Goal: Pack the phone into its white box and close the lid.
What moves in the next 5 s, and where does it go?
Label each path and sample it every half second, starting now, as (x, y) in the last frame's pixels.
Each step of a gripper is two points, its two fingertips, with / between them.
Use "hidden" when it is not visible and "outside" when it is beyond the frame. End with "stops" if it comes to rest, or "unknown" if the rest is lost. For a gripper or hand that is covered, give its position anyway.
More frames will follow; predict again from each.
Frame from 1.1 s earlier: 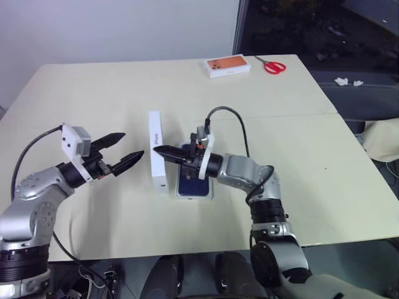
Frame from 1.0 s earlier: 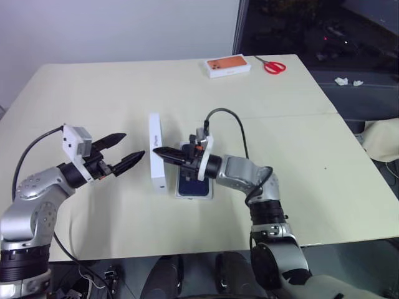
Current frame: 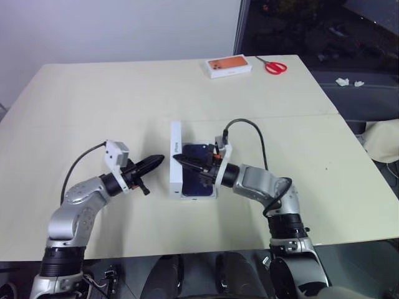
white iPhone box lid with blue phone picture: (176, 160) (183, 163) (195, 166) (195, 166) (195, 166) (199, 167) (205, 168) (208, 169) stops
white box base holding blue phone: (198, 171) (200, 171) (202, 170) (203, 170) (204, 170) (205, 170) stops
left gripper: (163, 156)/(165, 157) (177, 160)/(179, 161) (194, 157)/(195, 158) (187, 161)/(188, 162) (172, 168)/(173, 169) (176, 167)/(178, 168) (181, 166)/(182, 167) (189, 156)/(191, 157) (197, 157)/(199, 158) (190, 174)/(191, 176) (193, 172)/(195, 173)
right gripper: (173, 156)/(175, 158) (183, 157)/(187, 156) (221, 173)/(229, 164) (219, 167)/(224, 160) (217, 164)/(218, 163) (221, 157)/(222, 156) (227, 148)/(228, 147) (226, 143)/(227, 142) (224, 158)/(225, 157) (224, 164)/(226, 163) (219, 176)/(221, 175)

